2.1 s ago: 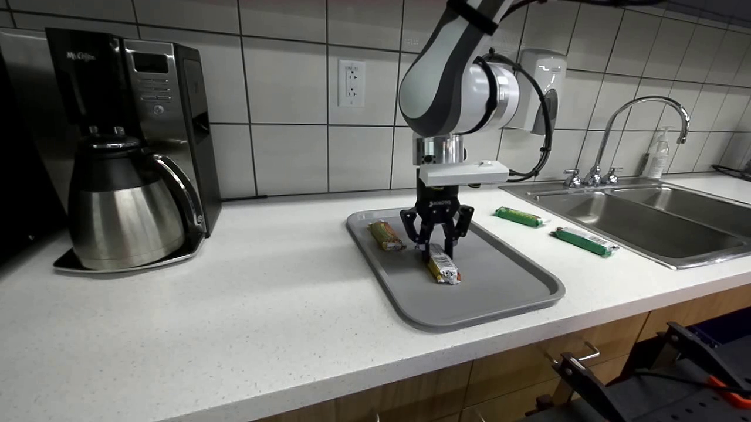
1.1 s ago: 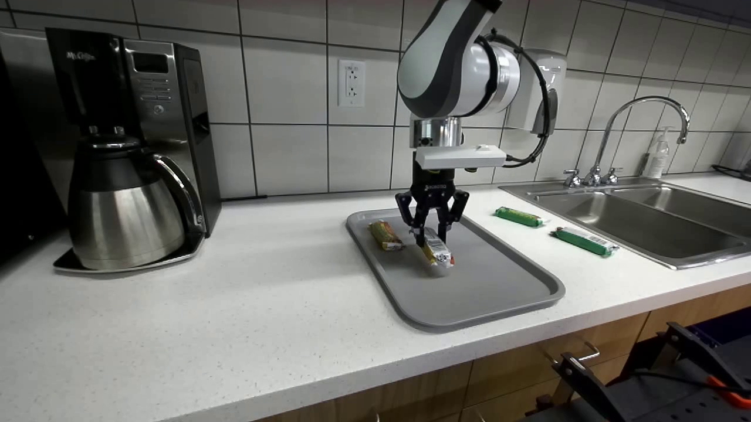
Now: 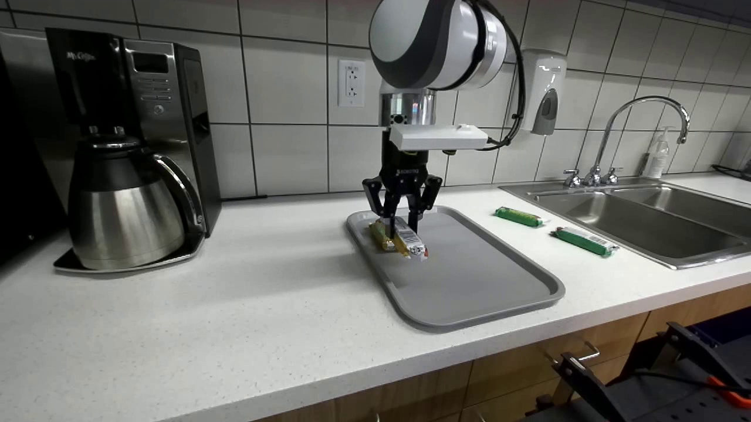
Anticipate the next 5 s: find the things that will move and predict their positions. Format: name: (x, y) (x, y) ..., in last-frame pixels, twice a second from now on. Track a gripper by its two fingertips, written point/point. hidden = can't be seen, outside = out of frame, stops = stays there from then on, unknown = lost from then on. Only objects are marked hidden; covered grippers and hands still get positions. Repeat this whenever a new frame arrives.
silver and yellow snack bar: (406, 239) (384, 246) (358, 253) (338, 265) (324, 278) (315, 290) stops
gripper: (410, 233)/(391, 237) (389, 240)/(368, 245) (366, 247)/(344, 252) (347, 258)/(323, 265) (332, 270)/(308, 277) (323, 281)/(300, 288) (327, 276)/(288, 288) (334, 261)/(283, 274) (346, 245)/(296, 256) (366, 233)/(320, 244) (391, 226)/(348, 237)

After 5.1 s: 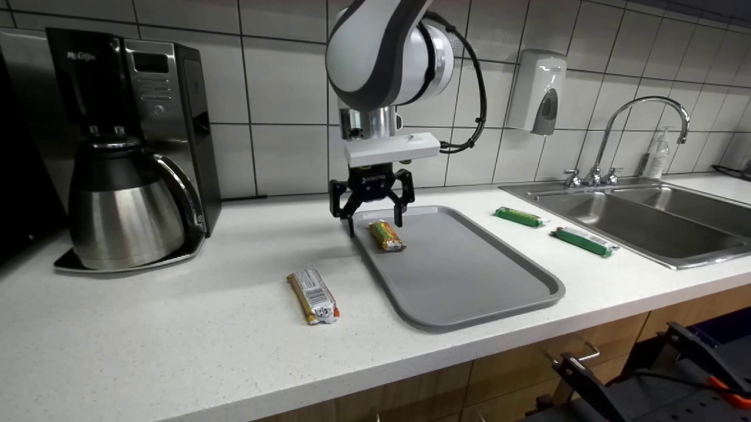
orange and green snack bar: (386, 236) (386, 236) (386, 236) (386, 236) (387, 236) (387, 236) (390, 234) (393, 233) (394, 231) (380, 226) (366, 221)
gripper: (396, 225)/(354, 236) (411, 221)/(369, 230) (419, 222)/(378, 230) (418, 229)/(377, 236) (416, 230)/(376, 236) (414, 231)/(375, 236) (411, 234)/(384, 238) (405, 236)/(388, 238) (403, 233)/(386, 235) (397, 224)/(380, 225) (380, 220)/(363, 222)

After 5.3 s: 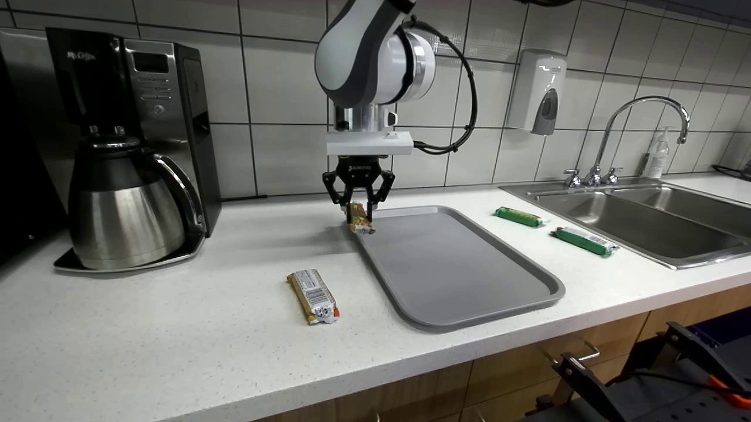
orange and green snack bar: (359, 218) (341, 221) (328, 231) (321, 244) stops
gripper: (368, 220)/(350, 222) (350, 223)/(331, 224) (337, 233)/(318, 235) (333, 240)/(309, 243) (337, 232)/(293, 237) (334, 229)/(290, 234) (343, 225)/(300, 229) (361, 215)/(318, 219) (381, 201)/(336, 204) (406, 186)/(360, 188) (430, 174)/(381, 176)

